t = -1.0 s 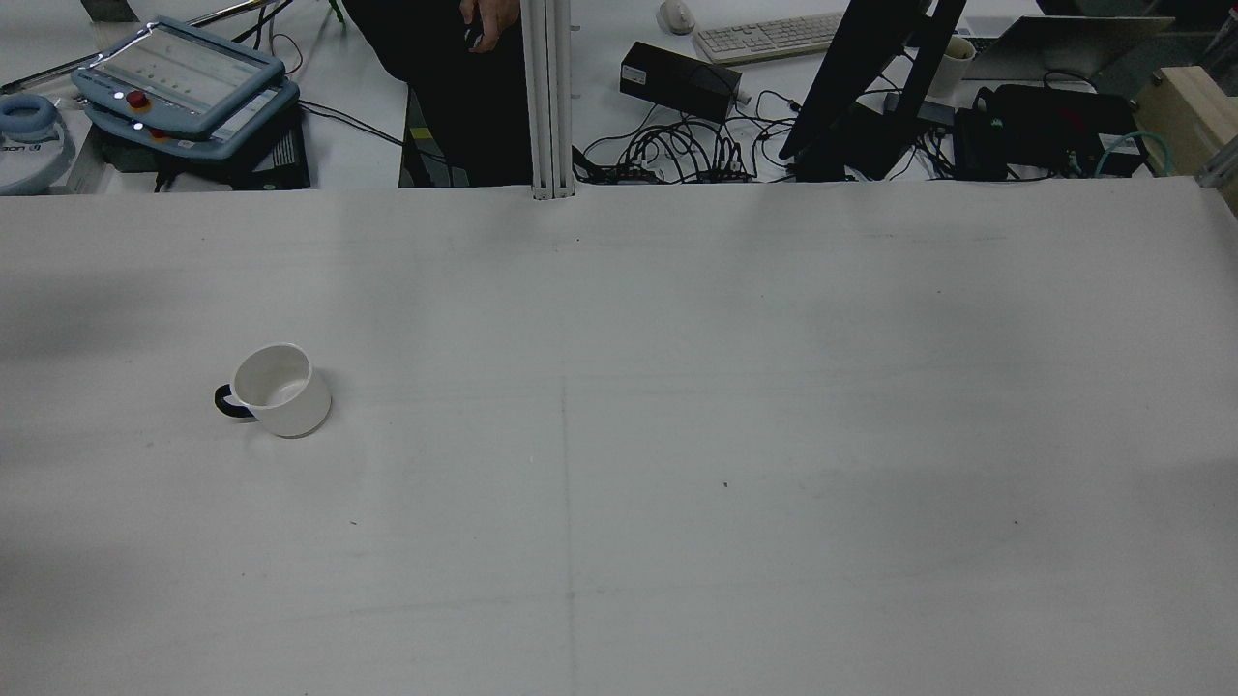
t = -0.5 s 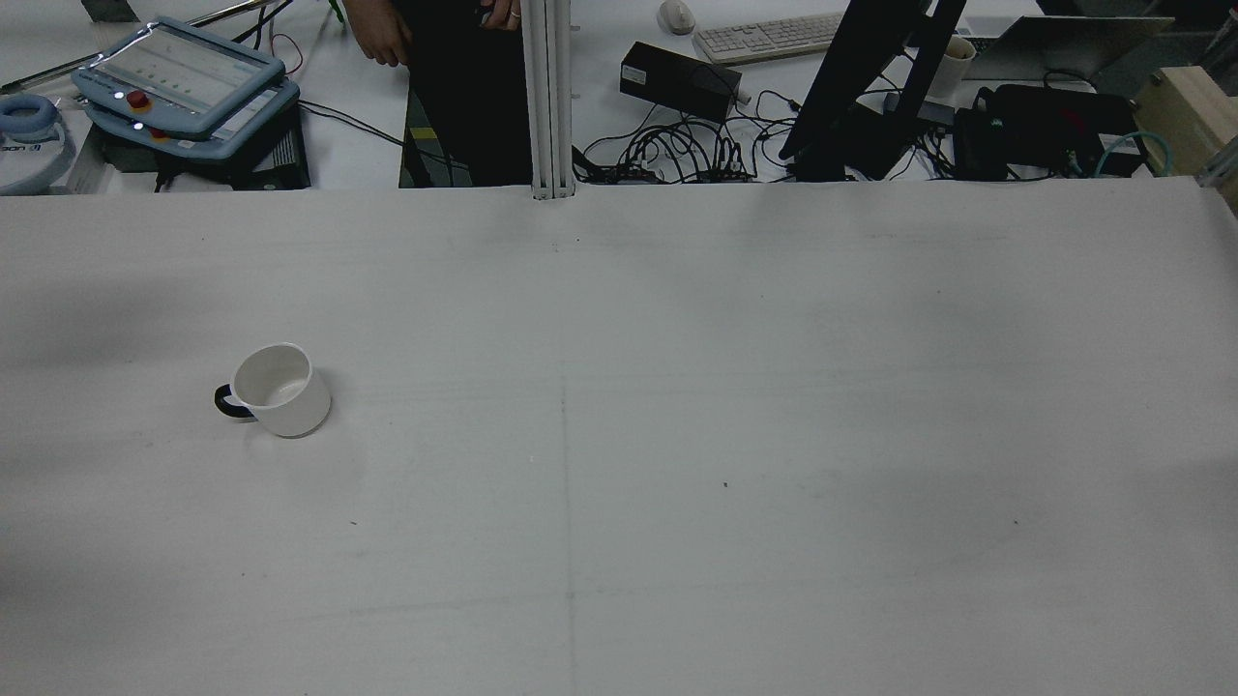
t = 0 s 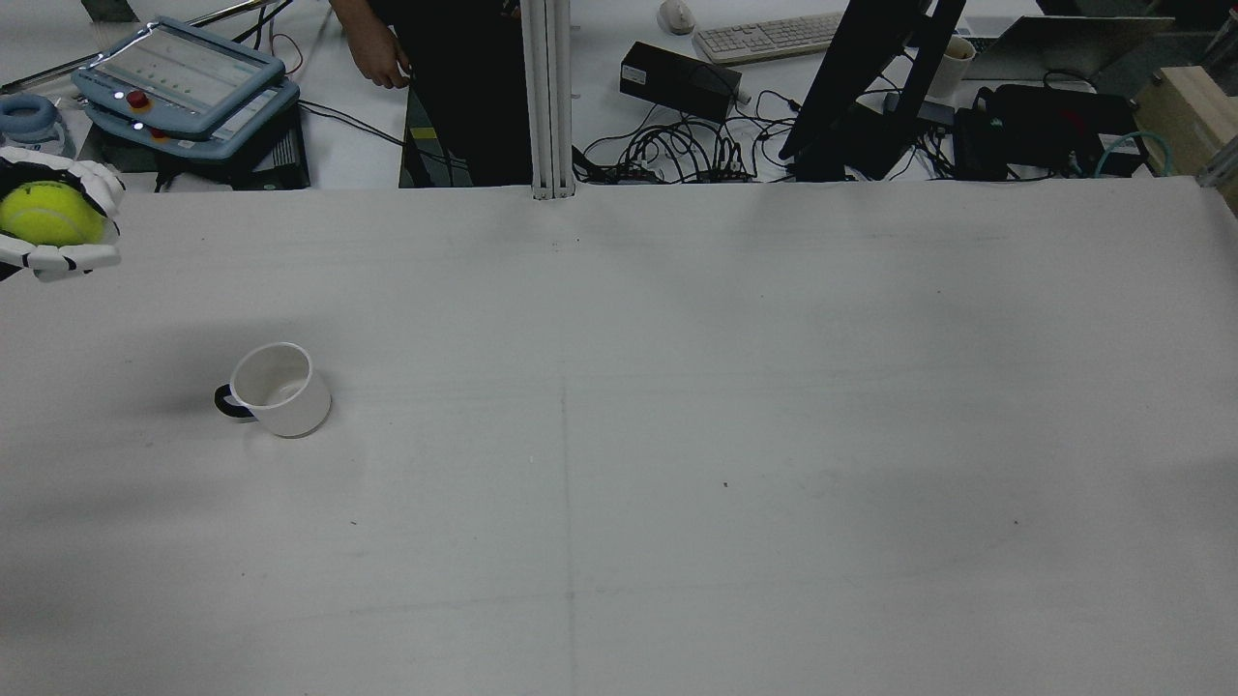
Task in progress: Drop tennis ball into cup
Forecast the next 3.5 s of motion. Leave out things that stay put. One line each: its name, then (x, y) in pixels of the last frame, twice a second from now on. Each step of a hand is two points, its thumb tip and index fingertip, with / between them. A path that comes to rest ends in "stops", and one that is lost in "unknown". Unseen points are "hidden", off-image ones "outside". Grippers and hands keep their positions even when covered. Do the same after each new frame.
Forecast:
yellow tennis ball: (52, 218) (180, 259) (201, 277) (220, 290) (269, 370) (282, 388) stops
black and white robot hand: (118, 255)/(112, 213) (236, 294)/(238, 253) (250, 300)/(258, 233) (255, 290)/(271, 172) (248, 292)/(262, 170) (225, 273)/(239, 153) outside outside
human hand on the left: (410, 72)/(402, 85) (404, 50)/(397, 68) (385, 52)/(375, 61) (381, 58)/(369, 66) (381, 60)/(369, 67) (385, 61)/(375, 69) (392, 69)/(381, 77) (397, 75)/(385, 85)
human hand on the right: (503, 10)/(511, 17) (493, 10)/(497, 27) (505, 46)/(511, 61) (520, 64)/(520, 79) (520, 64)/(520, 81) (520, 64)/(520, 80) (545, 54)/(546, 71) (571, 44)/(573, 62)

